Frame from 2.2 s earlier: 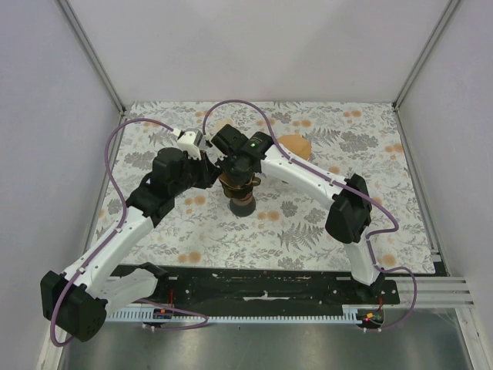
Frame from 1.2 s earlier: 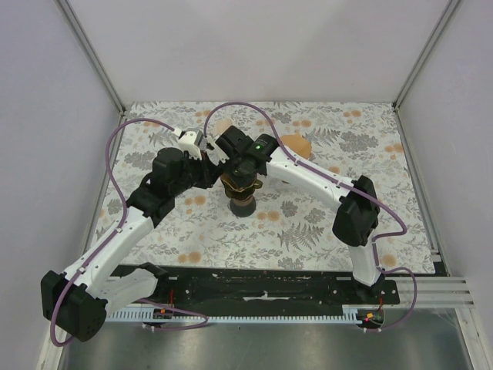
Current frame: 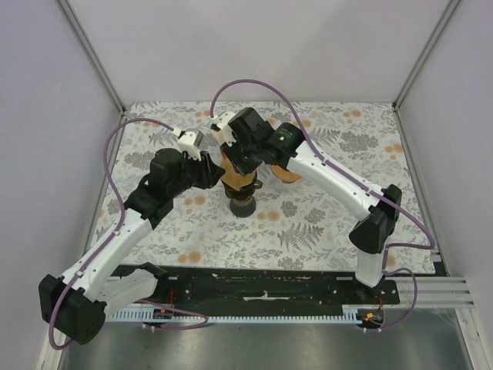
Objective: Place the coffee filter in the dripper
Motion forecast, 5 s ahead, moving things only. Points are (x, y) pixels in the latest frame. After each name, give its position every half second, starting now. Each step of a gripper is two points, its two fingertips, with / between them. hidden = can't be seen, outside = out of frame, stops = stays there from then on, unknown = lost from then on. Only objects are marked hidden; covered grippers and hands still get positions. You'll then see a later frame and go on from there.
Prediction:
robot's left gripper: (218, 169)/(224, 170) (217, 167)/(225, 169) (218, 171)/(224, 173) (218, 171)/(224, 172) (209, 165)/(216, 166) (230, 179)/(231, 194) (232, 187)/(231, 198) (231, 181)/(229, 193) (231, 185)/(231, 187) stops
robot's right gripper: (236, 170)/(241, 166) (232, 177)/(238, 168) (242, 171)/(243, 170) (242, 185)/(242, 185) (241, 187)/(241, 187) (238, 185)/(238, 185) (237, 186)/(237, 186) (237, 186)/(237, 186) (236, 185)/(236, 185) (232, 183)/(235, 179) (238, 178)/(243, 168)

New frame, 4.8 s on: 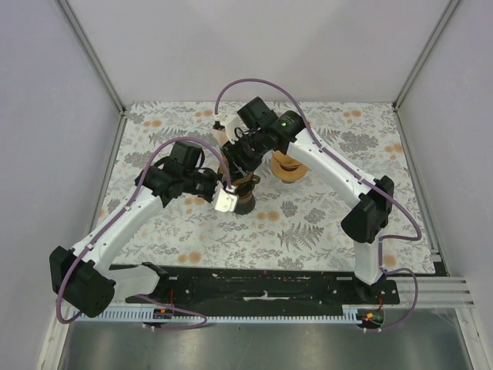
robot's right gripper: (231, 181)/(237, 174) (252, 196)/(251, 174) (236, 191)/(232, 175) (235, 187)/(235, 187) (236, 190)/(234, 180) (236, 188)/(235, 183) (238, 184)/(238, 183) (245, 193)/(242, 175) (247, 169)/(253, 148) (238, 164)/(250, 151) (240, 163)/(240, 163)

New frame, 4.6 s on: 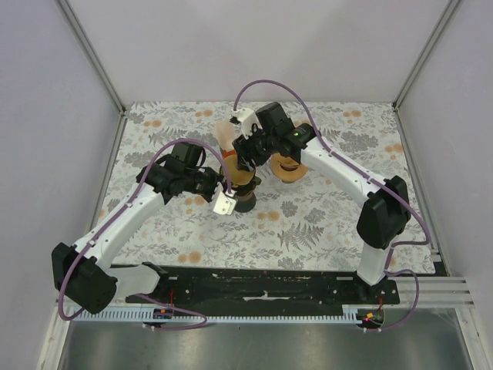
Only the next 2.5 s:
robot's left gripper: (232, 186)/(232, 186) (232, 189)/(232, 189) (233, 183)/(231, 189) (234, 171)/(226, 193) (225, 150)/(226, 178) (144, 135)/(171, 138)
robot's right gripper: (239, 168)/(248, 158) (239, 164)/(240, 163) (240, 171)/(248, 162) (239, 168)/(249, 155) (244, 146)/(261, 126) (357, 114)/(386, 116)

